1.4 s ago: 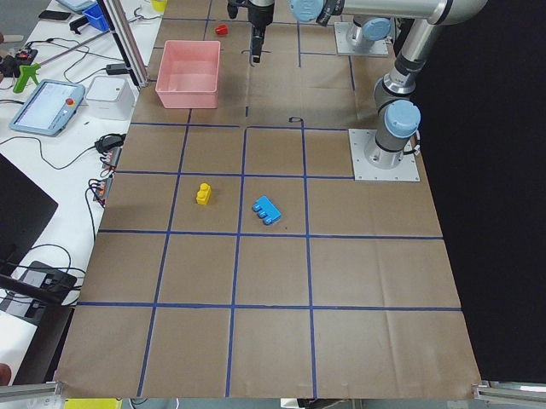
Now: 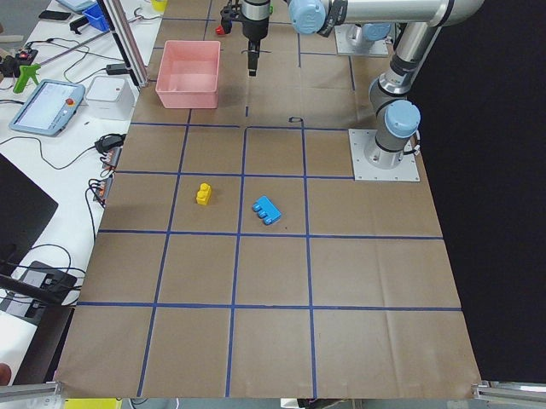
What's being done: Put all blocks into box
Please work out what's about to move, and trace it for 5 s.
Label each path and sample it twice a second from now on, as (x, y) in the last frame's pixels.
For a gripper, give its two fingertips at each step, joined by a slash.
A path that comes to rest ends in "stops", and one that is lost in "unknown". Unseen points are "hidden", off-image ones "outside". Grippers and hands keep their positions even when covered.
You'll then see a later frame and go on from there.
robot's left gripper: (252, 79)/(254, 60) (256, 139)/(258, 117) (272, 174)/(276, 149) (266, 172)/(280, 150) (256, 166)/(279, 151) (248, 184)/(271, 172) (246, 201)/(268, 191) (256, 210)/(276, 199) stops
robot's right gripper: outside outside outside outside outside outside outside (265, 5)/outside (266, 10)/(266, 0) stops

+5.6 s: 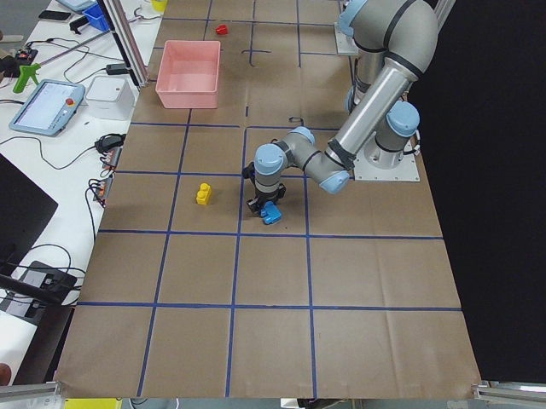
blue block: (269, 210) (258, 185) (248, 160) (238, 134) (212, 105) (194, 79) (192, 66) (197, 67) (197, 88) stops
green block: hidden hidden hidden (192, 33) hidden hidden (189, 72) stops
robot's left gripper: (259, 212)/(273, 205) (248, 206)/(261, 198) (239, 175)/(250, 162) (231, 142)/(236, 128) (206, 111)/(209, 98) (187, 86)/(189, 74) (190, 70)/(191, 59) (195, 76)/(196, 66) (191, 75)/(192, 60) (186, 61)/(187, 44) (185, 82)/(190, 65)
robot's right gripper: outside outside (225, 16)/(222, 10) (197, 37)/(193, 30) (190, 41)/(185, 31) (195, 32)/(191, 21) (216, 7)/outside (222, 14)/(221, 4) (218, 32)/(215, 23) (220, 32)/(217, 23) (225, 34)/(223, 25)

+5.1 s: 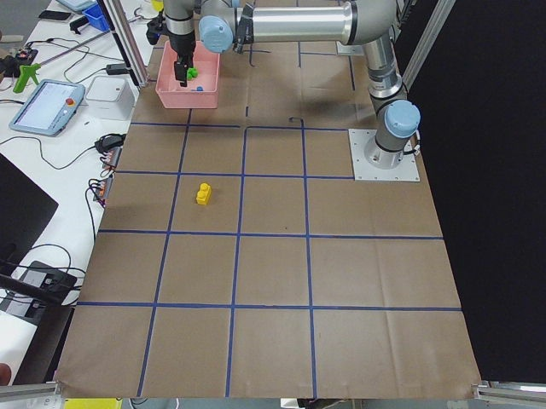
yellow block: (203, 194) (203, 194) (203, 194) (203, 194) (203, 194) (203, 194) (203, 194) (203, 194) (203, 194) (202, 194) (200, 174)
red block: hidden hidden hidden (209, 12) (205, 40) (201, 68) (199, 85) stops
robot's left gripper: (184, 88)/(190, 70) (184, 133)/(190, 113) (181, 152)/(195, 132) (179, 164)/(204, 152) (188, 168)/(214, 164) (190, 174)/(215, 176) (193, 179)/(218, 181) (193, 183)/(217, 186) (196, 188)/(218, 191) (201, 191)/(214, 193) (191, 185)/(200, 187)
robot's right gripper: (226, 34)/(223, 25) (227, 33)/(226, 26) (224, 21)/(223, 17) (214, 11)/(213, 7) (198, 39)/(198, 36) (195, 59)/(195, 52) (197, 54)/(197, 45) (217, 21)/(215, 10) outside (274, 4)/outside (275, 1)/outside

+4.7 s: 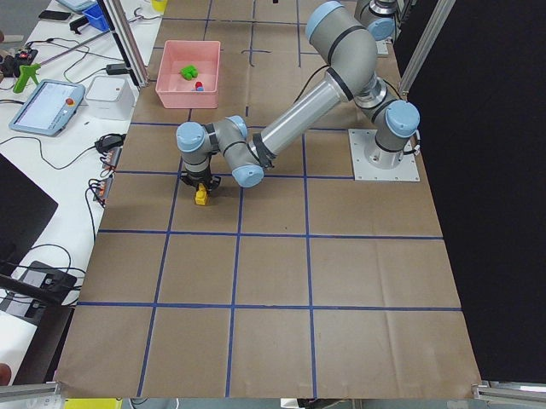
yellow block: (201, 194) (199, 158) (196, 121) (195, 89) (196, 76) (201, 75) (206, 81) (206, 76) stops
robot's left gripper: (199, 191)/(208, 192) (186, 172)/(195, 174) (187, 127)/(196, 124) (188, 86)/(193, 80) (192, 66)/(194, 59) (193, 78)/(195, 72) (187, 72)/(190, 58) (193, 61)/(195, 43) (228, 71)/(230, 53) (249, 71)/(250, 53) (250, 70)/(252, 52)

